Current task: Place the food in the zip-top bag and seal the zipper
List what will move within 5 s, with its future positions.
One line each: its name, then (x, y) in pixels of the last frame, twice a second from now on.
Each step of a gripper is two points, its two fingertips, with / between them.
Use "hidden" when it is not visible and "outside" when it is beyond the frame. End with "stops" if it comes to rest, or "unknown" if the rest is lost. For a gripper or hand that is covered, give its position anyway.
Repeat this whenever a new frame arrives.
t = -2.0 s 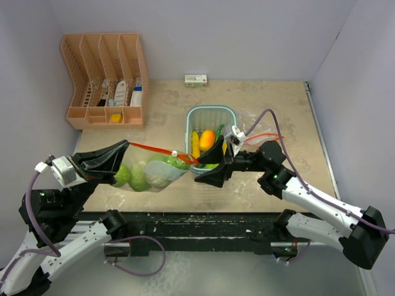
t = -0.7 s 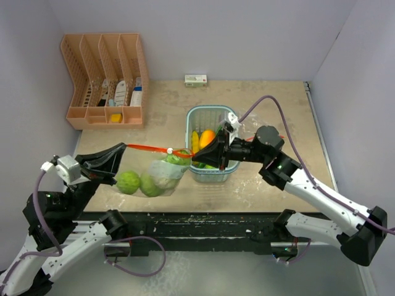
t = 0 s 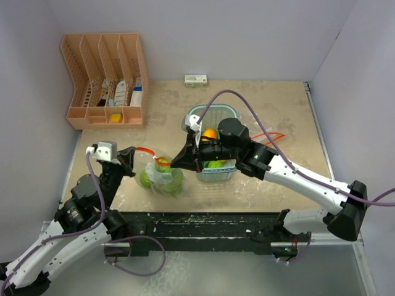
zip-top bag of green produce: (159, 173) (162, 166) (159, 168) (159, 175) (162, 181) (166, 182) (177, 185) (188, 190) (186, 189) (187, 188) (178, 193)
robot's left gripper: (134, 146)/(134, 146) (122, 154)/(122, 154) (100, 158)/(119, 158) (106, 153)/(129, 159) (109, 152)/(132, 160) (113, 151)/(135, 160) (107, 155)/(130, 169) (154, 160)/(168, 181) (159, 167)/(169, 192) (167, 179)/(168, 181) (169, 181)/(169, 181)
robot's right gripper: (171, 162)/(171, 162) (180, 139)/(180, 139) (174, 156)/(174, 156) (168, 140)/(168, 140) (158, 152)/(158, 152) (159, 153)/(159, 153) (177, 163)/(177, 163) (179, 169)/(179, 169) (180, 164)/(180, 164) (184, 163)/(184, 163) (187, 161)/(189, 153)

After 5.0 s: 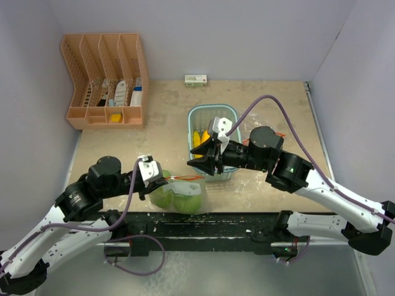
zip-top bag of green produce: (178, 193) (178, 192) (179, 193) (179, 194) (179, 194) (177, 192) (174, 186) (150, 162) (119, 159) (94, 162) (93, 163)
robot's left gripper: (169, 181)/(169, 181) (173, 181)/(173, 181) (171, 182)/(171, 182) (171, 181)/(171, 181) (170, 181)/(170, 181) (167, 176)/(167, 176) (162, 173)/(162, 173) (143, 157)/(143, 157) (89, 141)/(118, 141) (111, 134)/(138, 139) (122, 132)/(148, 139)
robot's right gripper: (187, 162)/(189, 152) (174, 174)/(174, 165) (174, 181)/(173, 172) (172, 180)/(172, 176) (173, 179)/(173, 178) (182, 172)/(182, 172) (195, 166)/(195, 166) (204, 144)/(225, 127) (244, 106)/(268, 112) (264, 120)/(278, 132) (255, 123)/(265, 134)

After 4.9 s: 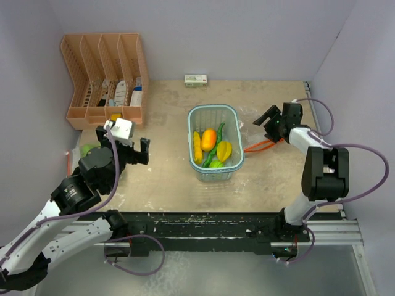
clear zip-top bag with orange zipper: (258, 132) (258, 131) (257, 131) (256, 131) (257, 130) (295, 97) (224, 109) (206, 111) (201, 113) (195, 114) (184, 114)
robot's left gripper: (122, 132)/(148, 139) (124, 131)/(150, 140) (122, 132)/(148, 141) (125, 133)/(151, 142) (132, 134)/(156, 145) (163, 121)/(182, 139) (184, 109)/(201, 126) (196, 121)/(211, 133) (195, 120)/(209, 128) (195, 120)/(204, 124) (197, 122)/(197, 122)
robot's right gripper: (254, 123)/(265, 134) (262, 119)/(273, 130) (260, 132)/(269, 145) (261, 134)/(268, 143) (270, 129)/(270, 129) (287, 87)/(287, 87) (225, 101)/(225, 101) (201, 103)/(201, 103) (193, 108)/(193, 108) (190, 112)/(190, 112) (190, 113)/(194, 113)

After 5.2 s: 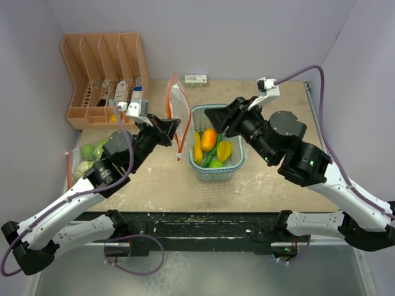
clear zip-top bag with orange zipper: (179, 114) (177, 116) (174, 123) (160, 129) (136, 140) (141, 140) (136, 142) (138, 142) (139, 142) (140, 142) (143, 142)
robot's left gripper: (179, 119)/(179, 119) (175, 121)/(175, 121) (164, 125)/(164, 125) (131, 128)/(131, 128) (110, 138)/(110, 138) (129, 147)/(129, 147) (127, 152)/(127, 152) (132, 151)/(132, 151) (133, 151)/(133, 151) stops
robot's right gripper: (204, 109)/(213, 108) (178, 120)/(189, 118) (197, 117)/(197, 117) (195, 123)/(195, 123) (169, 137)/(177, 134) (177, 145)/(187, 138) (210, 138)/(228, 135) (202, 152)/(217, 147) (209, 147)/(209, 146) (200, 130)/(217, 125) (203, 134)/(218, 131)

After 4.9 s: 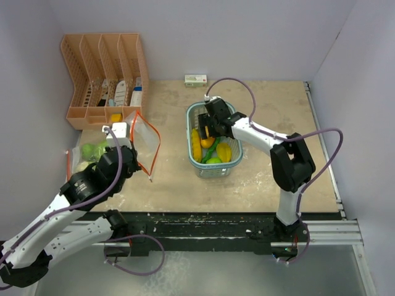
clear zip-top bag with orange zipper: (142, 142) (145, 142) (146, 142) (150, 142) (155, 143) (160, 144) (161, 146) (160, 148) (159, 150) stops
orange mango: (207, 137) (208, 137) (213, 130) (191, 130) (161, 144) (162, 146) (161, 155) (158, 160) (156, 162) (156, 164) (154, 165)
yellow banana: (196, 146) (196, 146) (200, 147) (200, 147) (200, 147) (200, 147) (200, 147) (200, 147) (200, 147) (201, 147) (206, 133)
robot's left gripper: (135, 151)/(135, 151) (138, 150)/(138, 150) (138, 151)/(138, 151) (142, 151)/(142, 151) (151, 150)/(151, 150) (156, 149)/(156, 149) (156, 150)/(156, 150) (151, 154)/(151, 154) (150, 155)/(150, 155) stops
robot's right gripper: (204, 135)/(220, 132) (201, 134)/(212, 132) (208, 127)/(218, 126) (174, 137)/(180, 131) (154, 139)/(160, 136) (154, 142)/(170, 138) (167, 148)/(188, 139) (201, 123)/(221, 121) (198, 141)/(215, 139) (201, 153)/(208, 151) (206, 139)/(209, 138)

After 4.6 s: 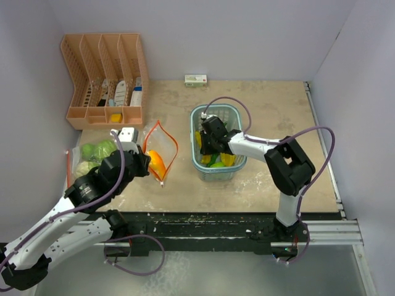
clear zip-top bag with orange zipper: (159, 151) (158, 152) (163, 150) (165, 150) (166, 149) (167, 152) (168, 155) (168, 156) (172, 157) stops
orange mango: (156, 164) (154, 165) (161, 163) (163, 163) (161, 164) (161, 167) (161, 170) (161, 170) (164, 171) stops
yellow banana: (202, 147) (207, 128) (193, 139) (178, 146) (168, 146) (168, 151) (170, 155) (170, 156) (173, 157) stops
yellow starfruit: (227, 156) (227, 156) (227, 156) hidden hidden hidden (227, 156) (228, 157) (231, 160) (220, 148) (209, 136)
small round green fruit: (217, 166) (217, 166) (217, 166) hidden hidden hidden (217, 166) (217, 166) (220, 166) (210, 155) (200, 144)
light blue plastic basket: (218, 142) (218, 142) (218, 142) (218, 142) (218, 142) (218, 142) (218, 142) (218, 142) (220, 142) (214, 137) (207, 131)
robot's left gripper: (149, 157)/(149, 157) (147, 158)/(147, 158) (155, 155)/(155, 155) (159, 154)/(159, 154) (162, 151)/(162, 151) (161, 151)/(161, 151) (159, 155)/(159, 155) (159, 156)/(159, 156) (162, 157)/(162, 157) stops
robot's right gripper: (203, 152)/(207, 151) (207, 131)/(211, 130) (192, 139)/(195, 137) (169, 154)/(172, 153) (164, 150)/(168, 150) (165, 147)/(182, 143) (190, 137)/(210, 134) (209, 150)/(228, 147) (217, 151)/(223, 150) (220, 130)/(223, 130) (214, 133)/(217, 132)

